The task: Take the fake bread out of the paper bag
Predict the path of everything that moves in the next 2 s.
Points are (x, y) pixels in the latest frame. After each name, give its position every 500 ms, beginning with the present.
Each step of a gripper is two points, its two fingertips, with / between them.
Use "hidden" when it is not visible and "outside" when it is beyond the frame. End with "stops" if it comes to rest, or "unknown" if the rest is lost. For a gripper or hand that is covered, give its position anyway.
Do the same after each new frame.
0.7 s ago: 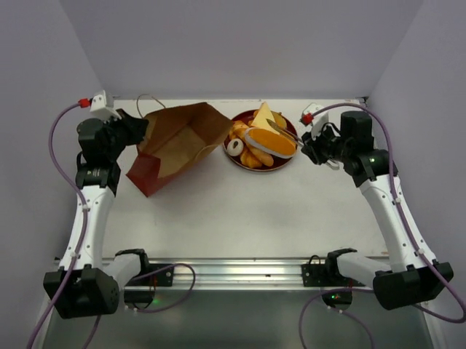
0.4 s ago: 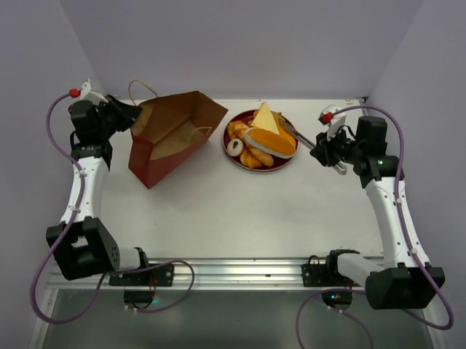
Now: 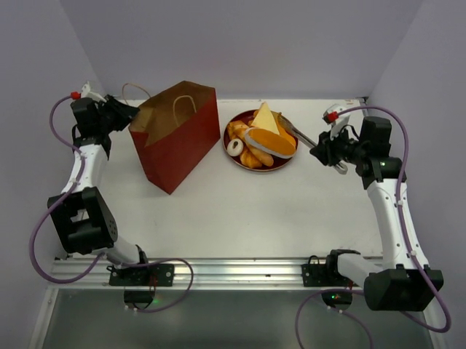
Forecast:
metal tongs: (313, 145) (326, 145) (339, 149) (336, 168) (335, 175)
robot's left gripper: (135, 111)/(138, 108) (115, 101)/(129, 92) (112, 121)/(134, 118) (123, 152)/(147, 151) (122, 159)/(147, 157)
robot's right gripper: (311, 150)/(315, 147) (312, 150)/(316, 147) (335, 153)/(340, 153) (330, 175)/(343, 174) (335, 169)/(359, 164)

